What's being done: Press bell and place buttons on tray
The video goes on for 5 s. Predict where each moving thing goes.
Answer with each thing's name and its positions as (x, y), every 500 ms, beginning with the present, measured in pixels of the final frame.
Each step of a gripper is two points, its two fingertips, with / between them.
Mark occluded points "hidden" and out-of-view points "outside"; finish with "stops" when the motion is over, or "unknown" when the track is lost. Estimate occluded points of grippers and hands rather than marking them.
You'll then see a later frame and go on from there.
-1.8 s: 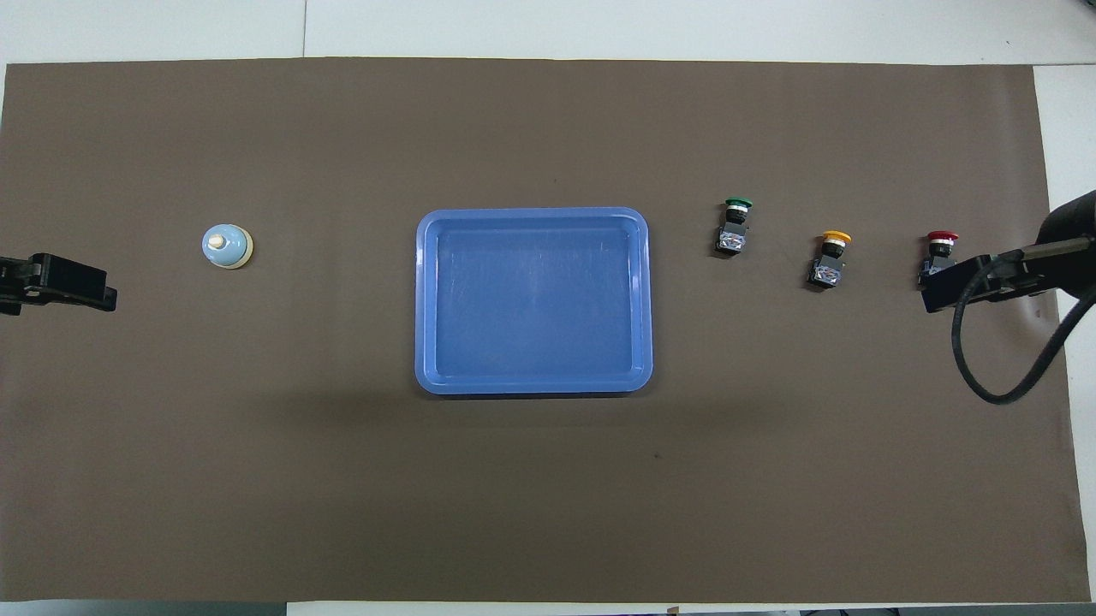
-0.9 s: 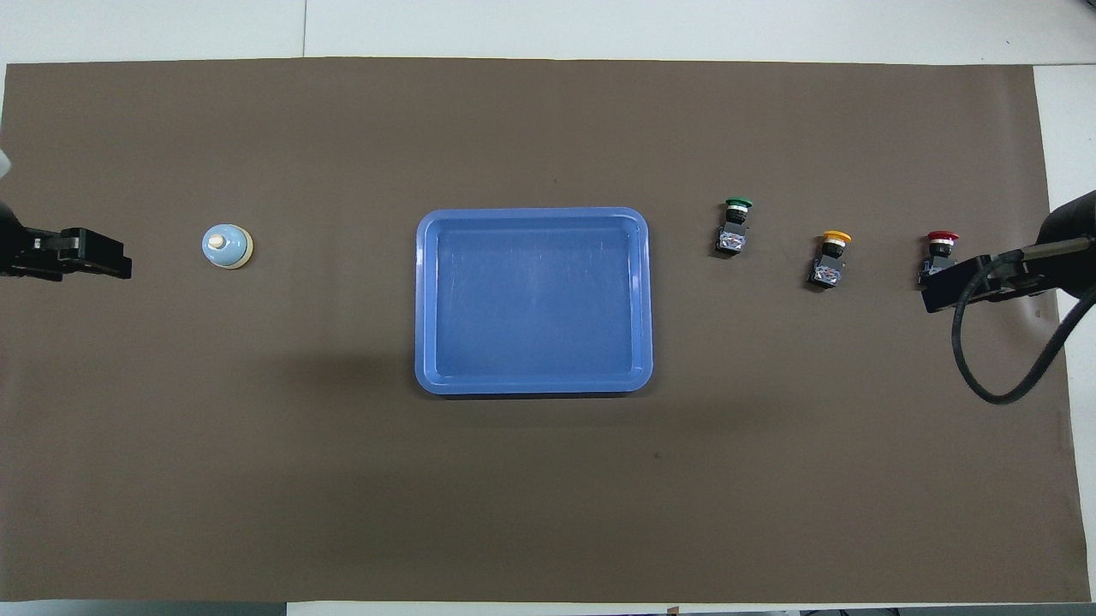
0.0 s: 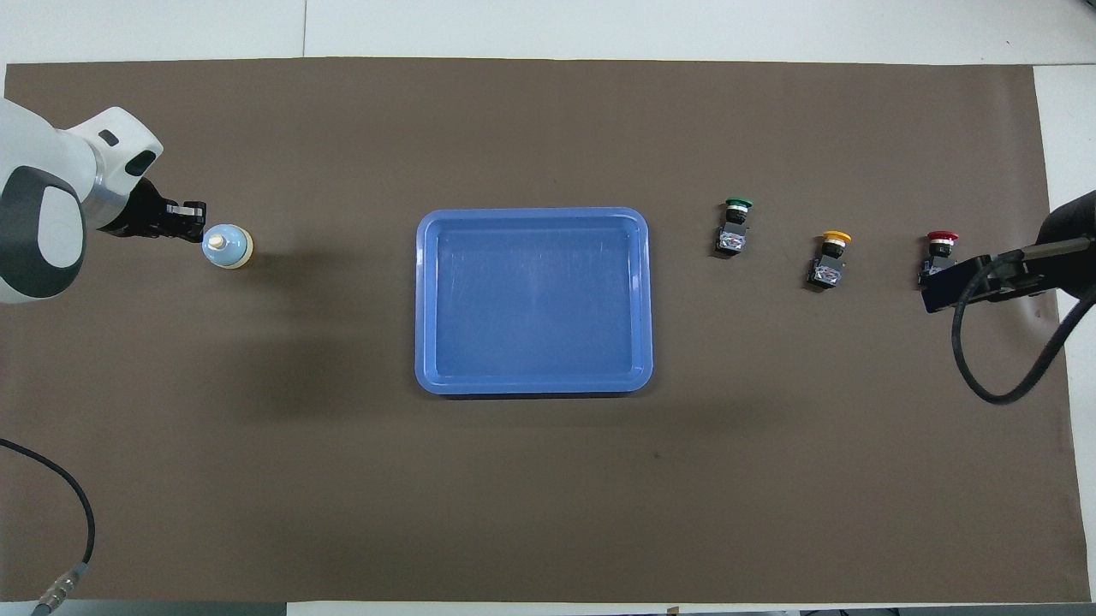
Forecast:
robot's left gripper: (188, 236)/(188, 236) (195, 234)/(195, 234) (204, 241)/(203, 241) (164, 236)/(163, 236) (109, 257)/(73, 260) (105, 284)/(12, 290) (112, 286)/(22, 294) stops
robot's right gripper: (1029, 284)/(934, 299) (1029, 284)/(934, 299) (1029, 284)/(934, 299) (1029, 284)/(934, 299) (1029, 284)/(934, 299) (1032, 284)/(937, 299) (1033, 284)/(938, 299) (1028, 277)/(932, 290) (924, 266)/(838, 265) (803, 237)/(735, 229) (762, 223)/(702, 215)

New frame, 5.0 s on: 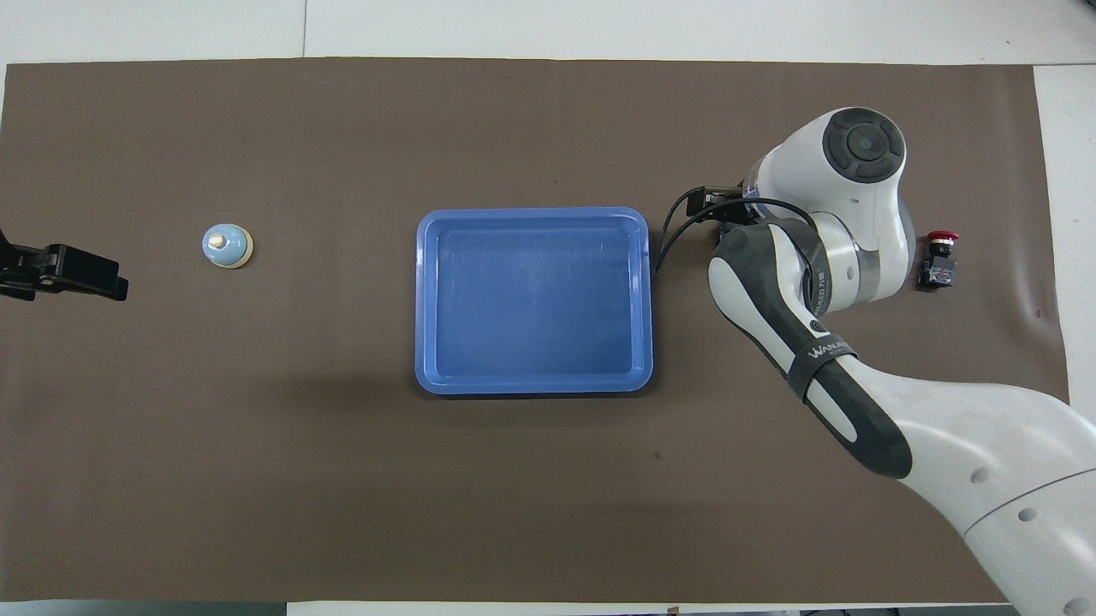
robot's right gripper: (761, 222)/(702, 215) (759, 225)/(702, 216) (746, 232)/(710, 226) (735, 227)/(708, 223) (651, 254)/(622, 249) (614, 294)/(586, 289) (606, 308)/(576, 302) (668, 282)/(606, 264) (834, 238)/(767, 221) (874, 257)/(813, 239) (860, 276)/(803, 260)

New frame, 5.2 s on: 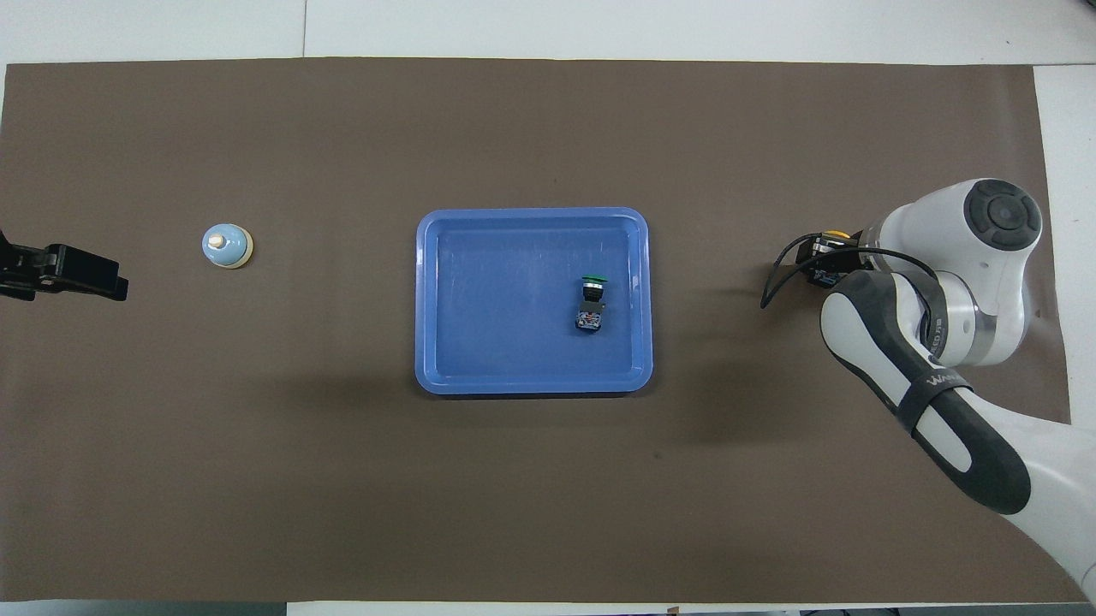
yellow push button: (831, 258) (821, 252) hidden hidden hidden hidden (529, 311) stops
robot's right gripper: (851, 277)/(806, 264) (833, 272)/(807, 266) (776, 245)/(746, 241) (614, 290)/(585, 285) (541, 309)/(515, 304) (541, 325)/(516, 320) (588, 312)/(527, 296) (757, 246)/(687, 228) (962, 229)/(890, 220) (993, 260)/(928, 252) (976, 270)/(915, 261)

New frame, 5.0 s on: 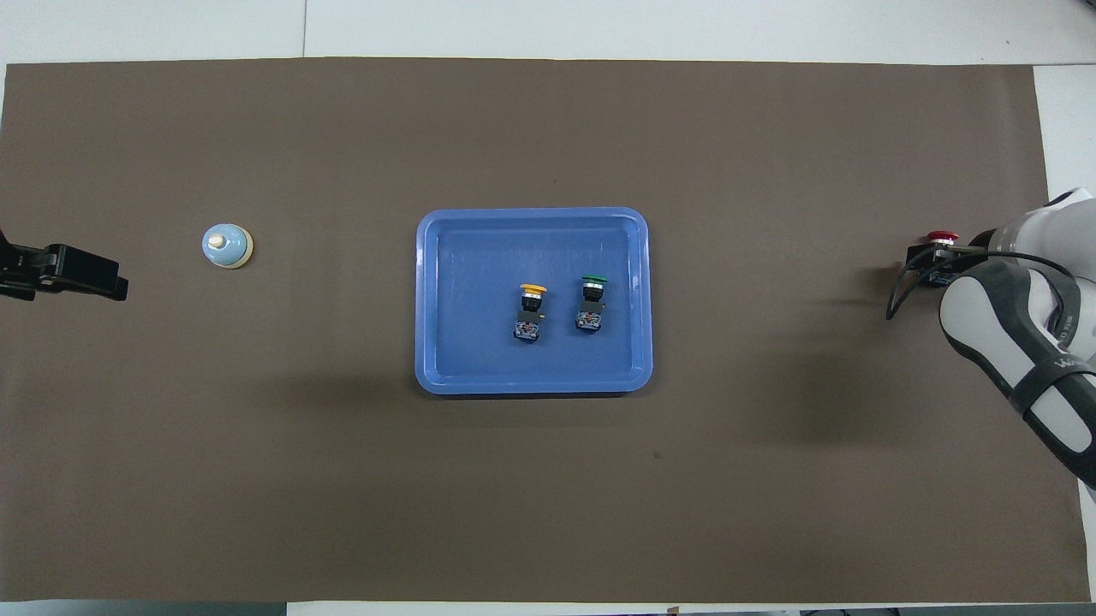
red push button: (938, 258) (937, 258) (908, 247) (843, 226) hidden hidden hidden hidden hidden (471, 354) (471, 354)
robot's right gripper: (975, 270)/(914, 262) (951, 270)/(921, 266) (930, 264)/(903, 262) (837, 237)/(807, 235) (658, 273)/(627, 269) (528, 322)/(499, 318) (496, 344)/(468, 341) (494, 363)/(468, 362) (494, 375)/(448, 373) (552, 319)/(488, 305) (761, 236)/(683, 228)

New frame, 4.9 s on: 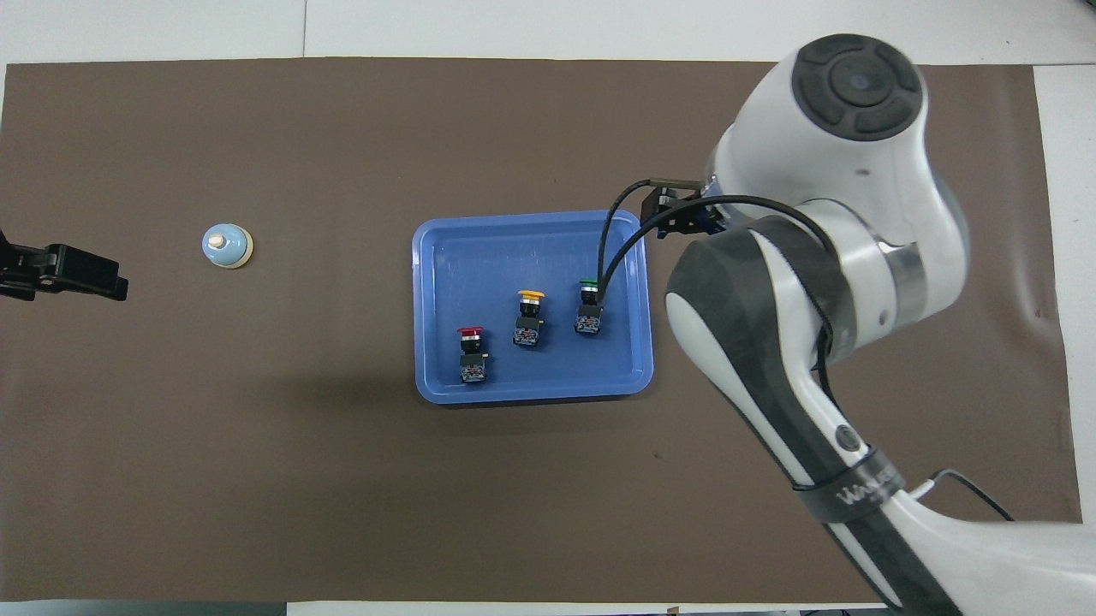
robot's left gripper: (110, 292)/(21, 294) (110, 292)/(21, 294) (110, 292)/(21, 294) (110, 292)/(21, 294) (110, 292)/(21, 294) (110, 292)/(21, 294) (110, 292)/(21, 294) (112, 284)/(39, 286) (150, 248)/(149, 248) (182, 230)/(181, 230) (193, 232)/(193, 232)
robot's right gripper: (741, 240)/(664, 229) (910, 219)/(826, 222) (1007, 258)/(910, 262) (1025, 265)/(927, 269) stops

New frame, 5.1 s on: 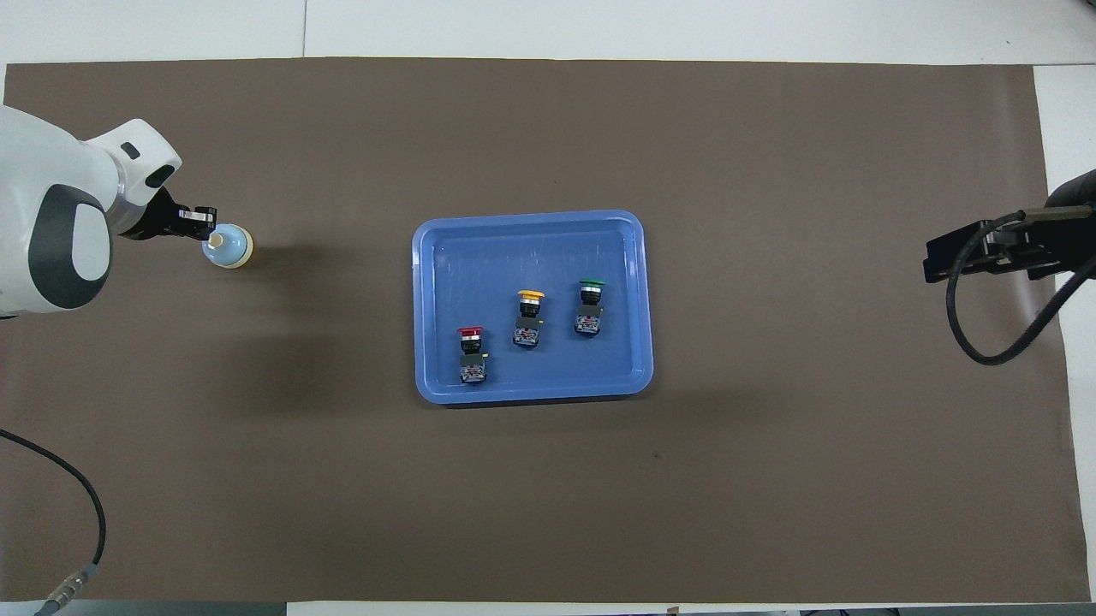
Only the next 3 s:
robot's left gripper: (195, 234)/(194, 234) (203, 239)/(202, 239) (158, 228)/(153, 228) (117, 248)/(42, 249) (120, 274)/(28, 280) (129, 276)/(37, 281) (133, 276)/(42, 281)

